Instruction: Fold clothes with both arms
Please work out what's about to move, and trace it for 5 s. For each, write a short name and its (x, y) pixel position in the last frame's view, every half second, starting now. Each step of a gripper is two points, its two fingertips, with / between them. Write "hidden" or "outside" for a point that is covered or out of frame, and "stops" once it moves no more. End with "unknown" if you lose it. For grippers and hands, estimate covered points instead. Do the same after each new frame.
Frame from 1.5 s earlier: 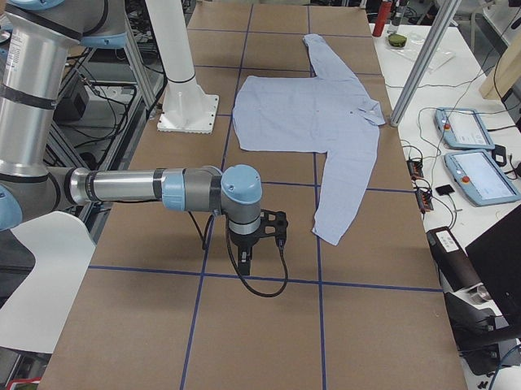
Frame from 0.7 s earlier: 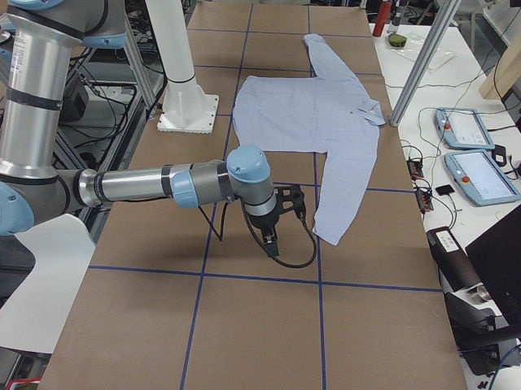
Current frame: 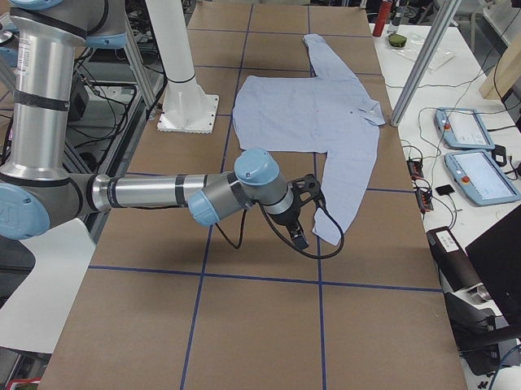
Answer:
light blue long-sleeved shirt: (316, 127) (316, 127) (316, 127) (316, 127) (316, 127) (316, 126) (316, 126) (316, 126) (314, 120) (313, 115) (311, 112)
robot's right gripper: (294, 219)/(305, 245) (307, 206)/(310, 231) (318, 206)/(317, 229) (319, 208)/(318, 230) (317, 220)/(316, 238) (318, 222)/(317, 236) (321, 225)/(321, 230) (323, 223)/(323, 224) (339, 184)/(339, 184) (351, 111)/(351, 111) (341, 79)/(341, 79)

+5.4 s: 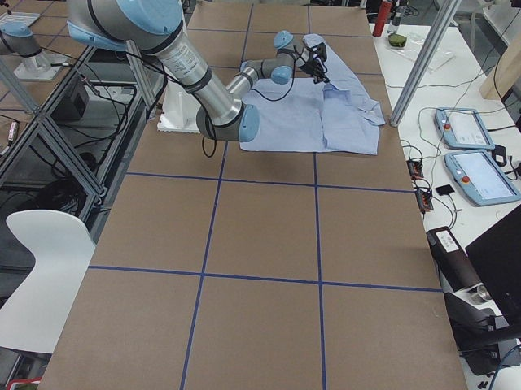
robot's left gripper: outside outside outside outside/(307, 1) (314, 8)/(309, 16) (311, 21)/(309, 27) (309, 32)/(308, 37) (309, 35)/(308, 40) (309, 37)/(308, 40) stops
robot's right gripper: (328, 81)/(328, 82) (319, 74)/(319, 78) (326, 68)/(323, 78) (342, 80)/(343, 92) (345, 106)/(351, 121) (342, 118)/(350, 135) stops

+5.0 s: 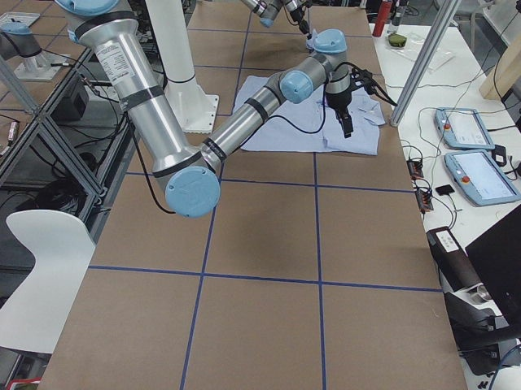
robot's left gripper: (310, 40)/(310, 40) (331, 45)/(331, 45) (340, 71)/(340, 71) (333, 90)/(333, 90) (322, 102)/(322, 102) (316, 107)/(315, 109) (317, 102)/(312, 109) (312, 98)/(303, 105) (307, 87)/(298, 93) (306, 82)/(296, 88) (305, 78)/(295, 83)
robot's right gripper: (340, 120)/(347, 137) (339, 119)/(347, 136) (339, 119)/(346, 137) (339, 120)/(346, 137) (339, 121)/(346, 138) (338, 122)/(345, 140) (338, 120)/(343, 137) (337, 118)/(342, 135) (337, 120)/(342, 137) (336, 122)/(341, 139) (326, 126)/(331, 142)

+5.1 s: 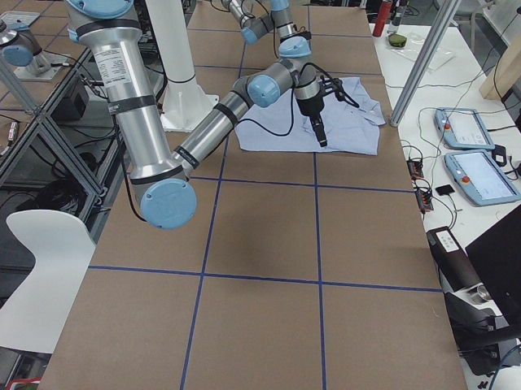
robot's left gripper: (303, 75)/(293, 80) (293, 64)/(284, 69) (281, 54)/(275, 58) (262, 68)/(258, 73) (257, 70)/(253, 76) (256, 72)/(253, 78) (256, 73)/(253, 80) (252, 76)/(250, 82) (251, 77)/(249, 82) (250, 80)/(250, 80) (250, 77)/(250, 77)
robot's right gripper: (320, 129)/(325, 145) (299, 136)/(299, 153) (273, 120)/(270, 138) (261, 111)/(256, 128) (260, 110)/(256, 127) (260, 110)/(256, 127) (260, 110)/(256, 128) stops

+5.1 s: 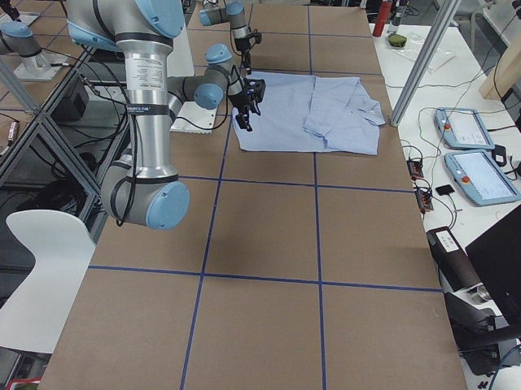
light blue long-sleeved shirt: (307, 115) (307, 114) (307, 114) (307, 114) (307, 114) (307, 114) (307, 114) (307, 113) (308, 113) (303, 106) (299, 106)
robot's left gripper: (250, 75)/(250, 75) (250, 74)/(250, 74) (251, 74)/(251, 74) (252, 73)/(252, 73) (252, 73)/(252, 73) (253, 72)/(253, 73) (253, 72)/(253, 72) (253, 71)/(253, 71) (253, 72)/(253, 72) (250, 65)/(250, 65) (240, 36)/(239, 36)
robot's right gripper: (255, 114)/(251, 131) (253, 123)/(248, 141) (254, 137)/(250, 149) (253, 142)/(250, 149) (246, 143)/(243, 150) (242, 144)/(240, 151) (242, 147)/(240, 152) (244, 145)/(243, 149) (248, 140)/(248, 140) (246, 125)/(246, 125) (233, 99)/(233, 100)

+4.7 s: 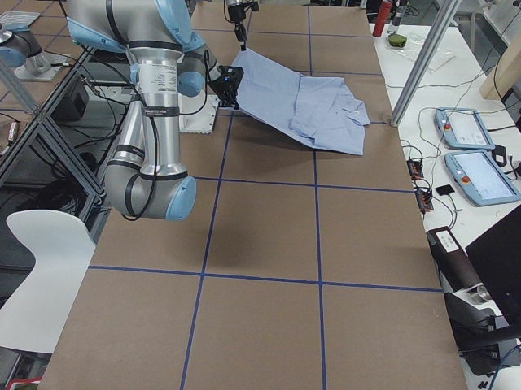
light blue long-sleeved shirt: (301, 103) (297, 108) (294, 112) (302, 114) (303, 116) stops
robot's left gripper: (245, 53)/(245, 53) (244, 37)/(244, 37) (271, 57)/(271, 58) (293, 55)/(293, 55) (306, 62)/(306, 62) (314, 75)/(314, 75) (317, 75)/(317, 75) (321, 59)/(316, 65) (301, 56)/(295, 62) (284, 69)/(279, 73) (279, 75)/(276, 78)
robot's right gripper: (239, 110)/(239, 111) (238, 99)/(238, 100) (269, 103)/(269, 103) (300, 113)/(300, 113) (321, 123)/(321, 123) (330, 134)/(329, 135) (332, 136)/(332, 136) (333, 122)/(331, 135) (333, 121)/(331, 137) stops

